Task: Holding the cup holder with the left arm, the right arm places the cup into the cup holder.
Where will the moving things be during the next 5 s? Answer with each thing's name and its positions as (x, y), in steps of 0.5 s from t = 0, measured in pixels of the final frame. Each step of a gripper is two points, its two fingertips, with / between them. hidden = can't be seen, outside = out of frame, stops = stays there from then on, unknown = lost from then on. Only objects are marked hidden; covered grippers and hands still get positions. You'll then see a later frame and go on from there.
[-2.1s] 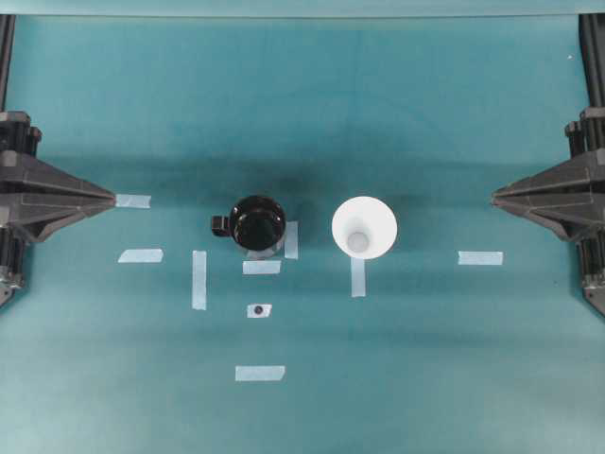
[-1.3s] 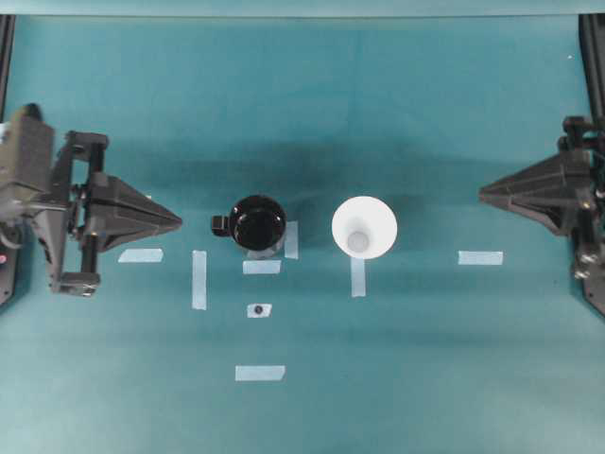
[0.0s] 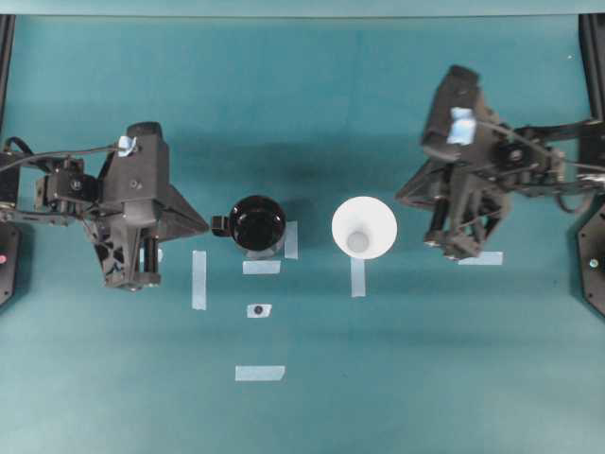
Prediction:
robot's left gripper: (208, 227)/(208, 229) (209, 223)/(209, 225) (210, 225)/(210, 227) (210, 224)/(210, 230) (208, 200)/(209, 260) (216, 200)/(219, 257) (227, 199)/(230, 255) stops
robot's right gripper: (399, 199)/(399, 198) (389, 205)/(389, 204) (382, 204)/(383, 203) (376, 209)/(381, 196) (376, 227)/(393, 170) (376, 224)/(394, 168) (370, 227)/(387, 172) (369, 226)/(387, 171) (369, 227)/(387, 173) (364, 231)/(382, 177) (364, 232)/(382, 179)

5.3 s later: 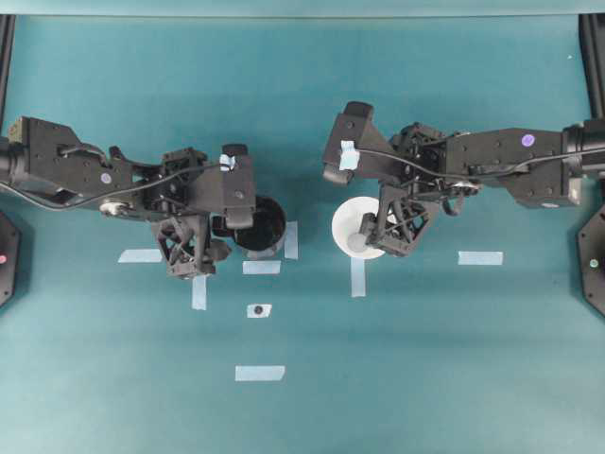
black cup holder with handle: (256, 225) (257, 221) (258, 221) (264, 218) (270, 215) (279, 221) (292, 224) (299, 222) (303, 222) (308, 222) (311, 225)
white paper cup: (364, 228) (364, 228) (363, 227) (367, 224) (372, 221) (368, 208) (356, 189) (343, 187) (329, 196) (319, 206) (321, 212)
robot's left gripper: (230, 202)/(233, 255) (231, 221)/(232, 236) (232, 221)/(233, 237) (236, 221)/(237, 236) (241, 216)/(242, 231) (249, 222)/(249, 238) (263, 223)/(263, 240) (270, 221)/(270, 238) (273, 220)/(274, 237) (279, 219)/(280, 236) (282, 220)/(283, 237)
robot's right gripper: (363, 231)/(381, 179) (365, 217)/(374, 190) (365, 207)/(366, 204) (365, 208)/(366, 207) (370, 204)/(371, 202) (368, 186)/(369, 184) (360, 166)/(361, 164) (349, 155)/(350, 153) (330, 159)/(331, 157) (320, 181)/(321, 180) (325, 190)/(326, 188)

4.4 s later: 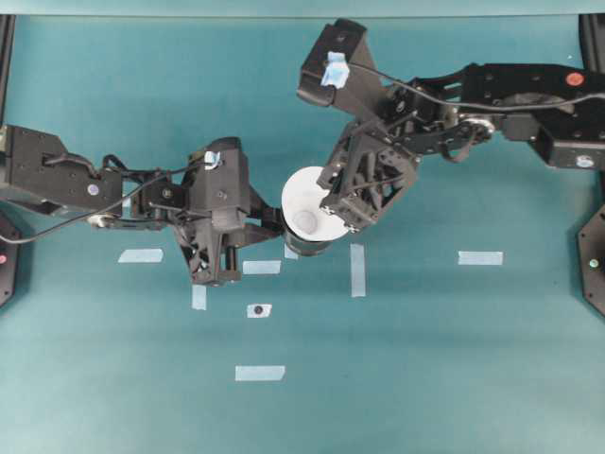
black cup holder with handle: (307, 221) (310, 225) (315, 224) (317, 224) (320, 227) (323, 234) (324, 245) (322, 248) (319, 247) stops
white paper cup: (319, 204) (320, 212) (324, 211) (327, 210) (332, 213) (336, 219) (339, 228) (336, 234) (329, 236) (321, 237) (323, 236)
robot's left gripper: (278, 219)/(279, 236) (281, 220)/(282, 237) (288, 219)/(288, 236) (288, 219)/(289, 236) (288, 223)/(289, 240) (292, 226)/(293, 243) (294, 238)/(295, 254) (295, 243)/(296, 259) (285, 246)/(285, 261) stops
robot's right gripper: (321, 180)/(322, 178) (324, 189)/(325, 187) (327, 188)/(328, 187) (329, 190)/(333, 183) (329, 214)/(353, 169) (345, 203)/(369, 157) (371, 205)/(395, 162) (368, 211)/(392, 169) (367, 217)/(392, 178) (367, 222)/(391, 183) (366, 230)/(390, 190)

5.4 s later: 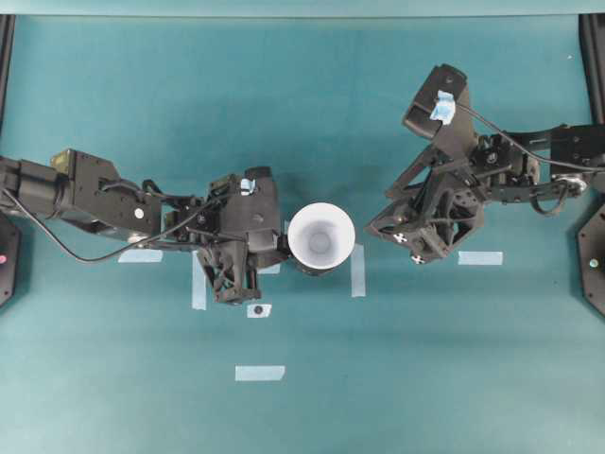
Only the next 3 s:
robot's left gripper: (288, 242)/(289, 261) (288, 224)/(291, 277) (282, 223)/(286, 277) (276, 216)/(279, 271) (268, 215)/(271, 270) (260, 215)/(263, 271) (260, 216)/(263, 271)

